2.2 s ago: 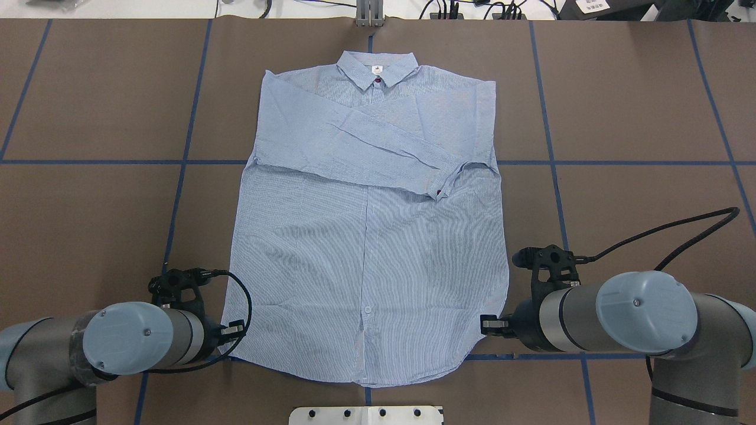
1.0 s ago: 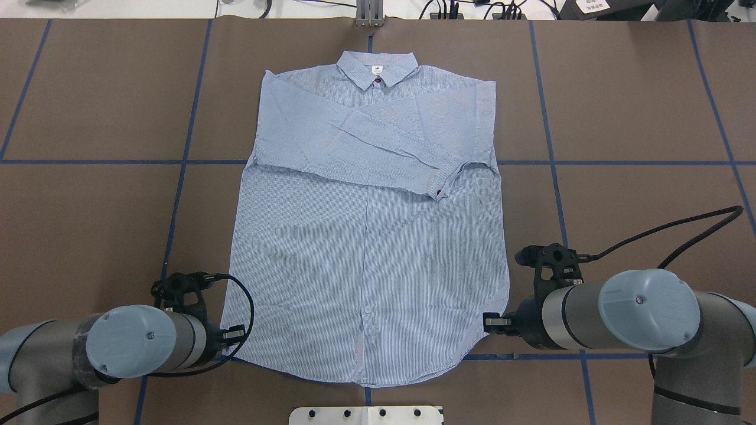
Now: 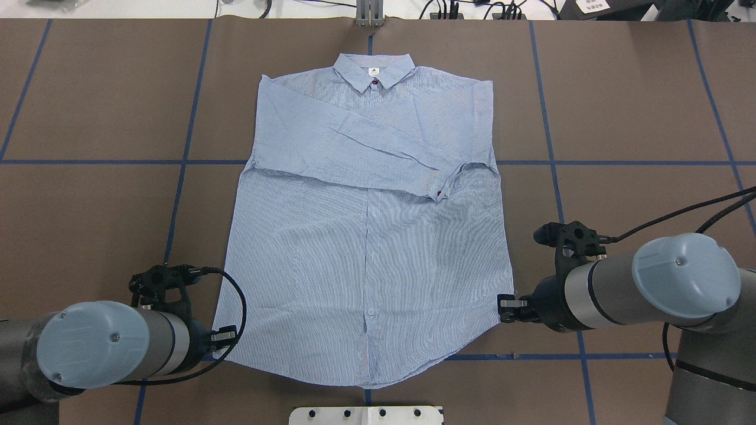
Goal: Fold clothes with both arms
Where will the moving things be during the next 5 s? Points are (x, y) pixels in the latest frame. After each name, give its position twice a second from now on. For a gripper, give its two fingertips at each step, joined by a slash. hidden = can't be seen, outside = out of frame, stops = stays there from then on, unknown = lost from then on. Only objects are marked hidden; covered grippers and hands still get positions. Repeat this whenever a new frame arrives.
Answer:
blue striped shirt: (366, 226) (366, 223) (365, 221) (366, 223) (366, 238) (369, 268) (372, 279) (372, 258) (372, 237) (368, 221) (368, 208)
robot's left gripper: (215, 343)/(216, 343) (214, 341)/(215, 341) (212, 332)/(213, 332) (215, 337)/(215, 336) (211, 348)/(212, 348) (205, 385)/(206, 385) outside (213, 404)/(214, 404) (216, 309)/(217, 309) (194, 233)/(195, 233) (215, 187)/(216, 187)
robot's right gripper: (503, 315)/(504, 315) (513, 307)/(514, 307) (519, 302)/(520, 302) (520, 304)/(521, 304) (525, 320)/(526, 320) (539, 351)/(540, 351) (546, 378)/(547, 378) (542, 324)/(543, 324) (533, 246)/(534, 247) (520, 194)/(521, 194) (503, 142)/(504, 143)

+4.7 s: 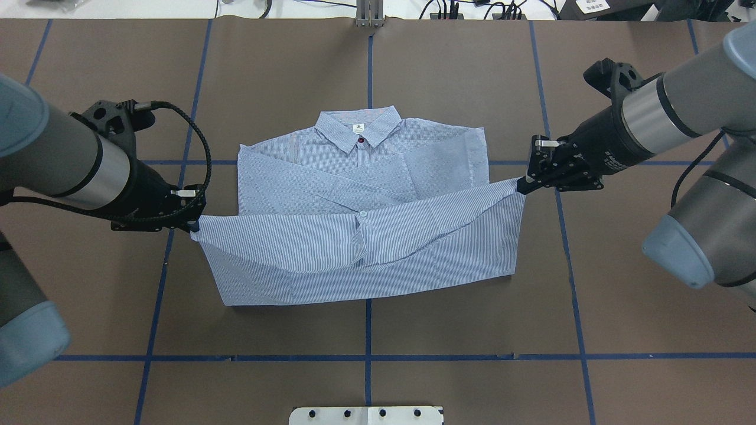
blue striped shirt: (366, 216) (368, 203) (366, 196) stops
robot's left gripper: (200, 214)/(201, 214) (216, 172)/(216, 172) (219, 147)/(219, 146) (223, 142)/(223, 142) (219, 141)/(220, 141) (217, 139)/(217, 139) (217, 139)/(218, 139) (207, 142)/(226, 135) (191, 139)/(233, 125) (186, 138)/(230, 122) (184, 137)/(230, 120)
robot's right gripper: (515, 174)/(516, 175) (500, 132)/(501, 132) (492, 118)/(493, 118) (493, 115)/(493, 115) (488, 113)/(489, 113) (492, 114)/(493, 115) (491, 113)/(491, 113) (488, 111)/(506, 118) (485, 112)/(525, 125) (490, 159)/(531, 170) (489, 211)/(530, 218)

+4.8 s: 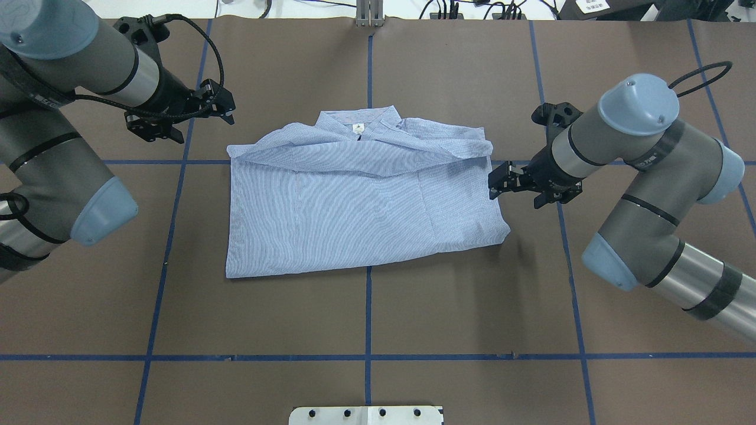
blue striped shirt: (365, 192) (365, 192) (365, 192) (365, 192) (365, 192) (365, 192) (365, 192) (377, 206) (407, 242) (434, 271) (457, 296)
robot's right gripper: (492, 196)/(533, 204) (484, 223)/(525, 229) (484, 232)/(509, 235) (486, 227)/(503, 229) (489, 220)/(506, 223) (486, 226)/(503, 229) (493, 230)/(495, 230) (507, 248)/(507, 248) (540, 323)/(540, 323) (582, 387)/(582, 387) (594, 411)/(603, 411)

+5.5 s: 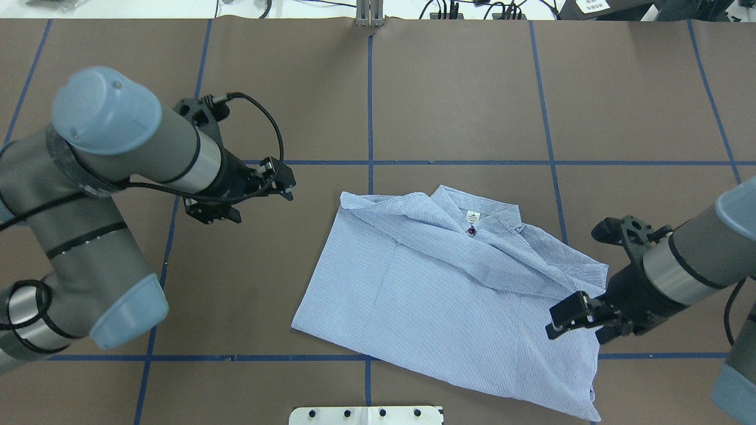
blue striped shirt: (457, 296) (457, 296) (457, 296) (457, 296) (457, 296) (457, 296) (458, 296) (454, 291) (438, 271) (425, 243) (408, 220)
robot's left gripper: (242, 218)/(289, 198) (284, 302)/(326, 275) (288, 326)/(325, 298) (287, 326)/(320, 301) (289, 325)/(316, 303) (293, 322)/(313, 307) (304, 316)/(304, 316) (295, 279)/(296, 278) (297, 198)/(297, 198) (315, 136)/(316, 135) (317, 100)/(318, 99)
robot's right gripper: (550, 333)/(594, 337) (547, 250)/(591, 261) (549, 237)/(594, 248) (550, 236)/(594, 247) (550, 235)/(594, 247) (551, 234)/(595, 245) (554, 231)/(598, 243) (556, 227)/(600, 239) (559, 223)/(603, 236) stops

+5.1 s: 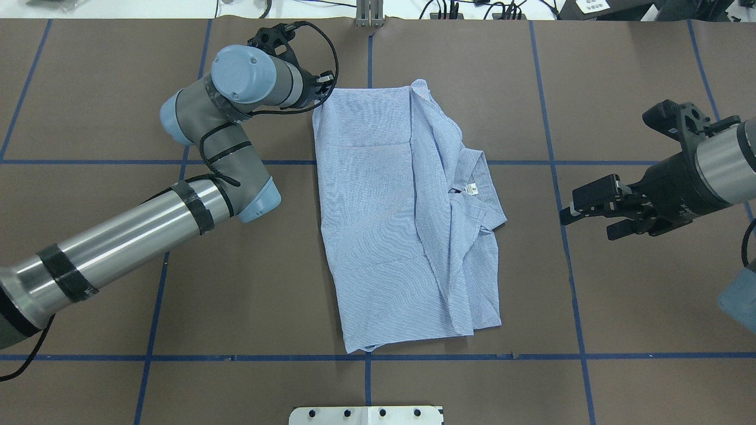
robot's left gripper: (320, 95)/(321, 95) (339, 82)/(340, 81) (335, 81)/(354, 72) (299, 100)/(335, 84) (250, 124)/(290, 111) (209, 145)/(253, 134) (207, 151)/(251, 140) (212, 155)/(256, 144) (220, 165)/(263, 155) (229, 174)/(272, 163) (237, 177)/(279, 165)
robot's right gripper: (562, 219)/(605, 233) (562, 217)/(606, 231) (559, 205)/(603, 218) (529, 204)/(574, 213) (479, 212)/(528, 213) (432, 218)/(479, 210) (411, 227)/(454, 213) (411, 237)/(452, 223) (419, 239)/(460, 224) (432, 234)/(472, 218) (472, 226)/(513, 208)

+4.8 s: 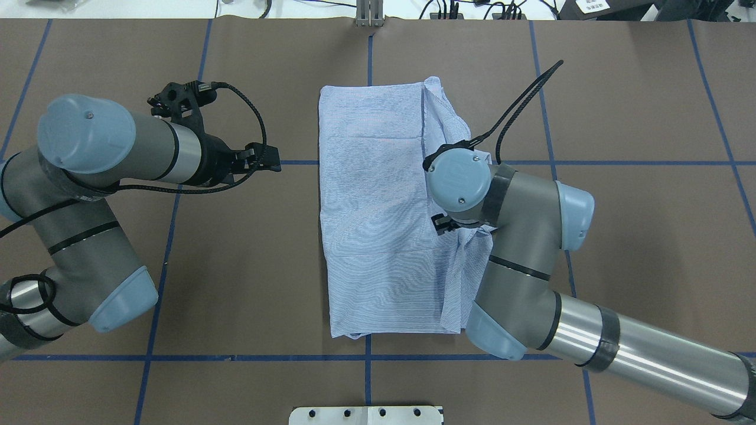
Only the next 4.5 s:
robot's left gripper: (234, 177)/(277, 166) (242, 174)/(285, 163) (246, 172)/(289, 161) (245, 166)/(289, 154) (253, 159)/(297, 147) (259, 157)/(303, 145) (262, 155)/(306, 143) (267, 172)/(311, 160) (300, 252)/(345, 239) (314, 312)/(359, 299)
robot's right gripper: (454, 227)/(495, 209) (496, 225)/(537, 206) (487, 203)/(528, 183) (449, 185)/(488, 167) (452, 176)/(490, 159) (485, 158)/(523, 139) (507, 146)/(545, 127) (507, 150)/(547, 133) (529, 177)/(572, 165) (537, 192)/(583, 187)

